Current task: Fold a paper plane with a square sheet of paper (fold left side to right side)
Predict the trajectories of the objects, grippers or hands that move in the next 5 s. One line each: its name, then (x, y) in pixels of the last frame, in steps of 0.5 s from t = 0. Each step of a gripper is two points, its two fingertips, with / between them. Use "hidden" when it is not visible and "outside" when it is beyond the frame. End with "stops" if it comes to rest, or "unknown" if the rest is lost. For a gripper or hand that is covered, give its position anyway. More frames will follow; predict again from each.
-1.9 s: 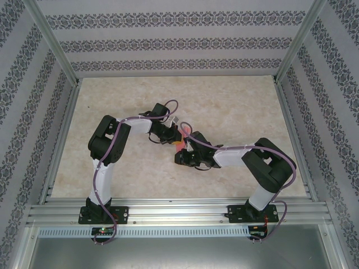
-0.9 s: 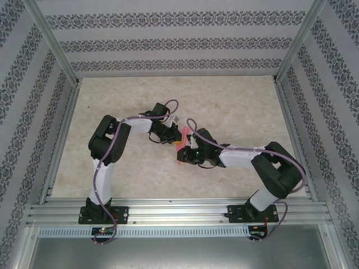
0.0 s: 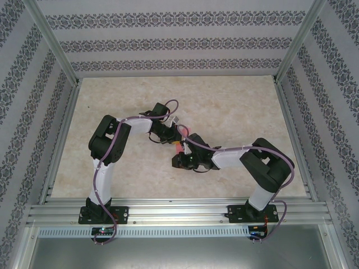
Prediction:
robot's left gripper: (181, 142)/(181, 141) (181, 142)/(182, 142) (182, 142)/(182, 142) (182, 141)/(183, 141) (180, 142)/(183, 141) (184, 151)/(188, 150) (182, 156)/(185, 155) stops
robot's right gripper: (172, 165)/(175, 165) (189, 137)/(192, 139) (182, 127)/(185, 129) (183, 131)/(186, 133) (184, 131)/(187, 133) (183, 131)/(186, 133) (183, 131)/(186, 133) (186, 131)/(188, 132) (183, 137)/(184, 138) (183, 144)/(184, 144) (181, 142)/(182, 143)

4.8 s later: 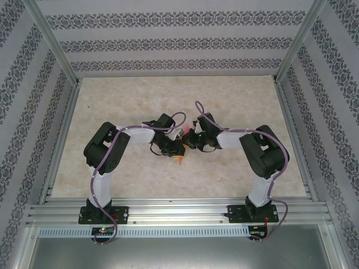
robot's left gripper: (182, 157)/(184, 156) (182, 157)/(184, 156) (182, 157)/(184, 156) (182, 157)/(184, 157) (182, 157)/(184, 156) (182, 157)/(184, 156) (182, 157)/(184, 156) (182, 157)/(184, 156) (182, 157)/(184, 156) (180, 159)/(183, 159) (177, 167)/(180, 167)
robot's right gripper: (181, 143)/(181, 143) (182, 144)/(183, 144) (186, 138)/(186, 138) (190, 129)/(191, 129) (190, 130)/(191, 131) (182, 144)/(183, 145) (182, 142)/(183, 143) (184, 140)/(185, 140) (187, 133)/(188, 133) (188, 133)/(188, 133) (188, 129)/(189, 129)

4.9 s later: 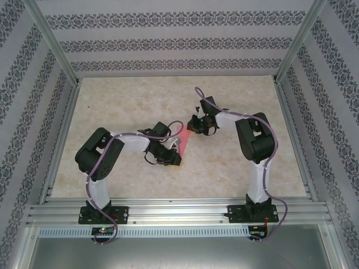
pink folded paper: (184, 139) (184, 136) (184, 137) (185, 136) (186, 134) (202, 143) (203, 143) (203, 143) (206, 143) (209, 142) (211, 142)
robot's left gripper: (178, 166)/(181, 166) (173, 154)/(176, 154) (149, 135)/(159, 134) (142, 141)/(153, 139) (141, 141)/(153, 139) stops
robot's right gripper: (188, 129)/(189, 130) (189, 121)/(193, 123) (184, 122)/(193, 124) (184, 137)/(189, 138) (191, 134)/(191, 134) (208, 140)/(214, 141) (193, 146)/(201, 144) (196, 153)/(205, 151) (202, 154)/(210, 152) (205, 151)/(210, 150) (210, 148)/(210, 148)

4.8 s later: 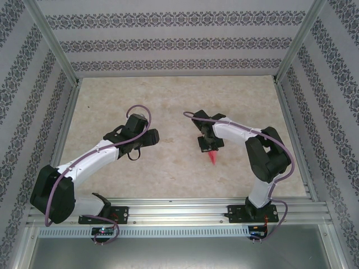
pink folded paper: (210, 142) (212, 140) (211, 142) (210, 141) (206, 134) (200, 124) stops
robot's left gripper: (141, 139)/(155, 136) (141, 139)/(155, 136) (140, 139)/(156, 136) (139, 139)/(157, 136) (135, 136)/(154, 132) (134, 137)/(154, 133) (135, 136)/(155, 132) (132, 130)/(151, 126) (104, 119)/(125, 111) (98, 132)/(119, 127) (106, 131)/(126, 130)
robot's right gripper: (209, 150)/(210, 149) (210, 144)/(211, 144) (208, 149)/(210, 149) (209, 151)/(210, 151) (200, 130)/(200, 130) (197, 129)/(198, 129) (197, 131)/(201, 131) (207, 113)/(215, 113) (240, 115)/(261, 120) (241, 123)/(260, 126) (237, 117)/(256, 119)

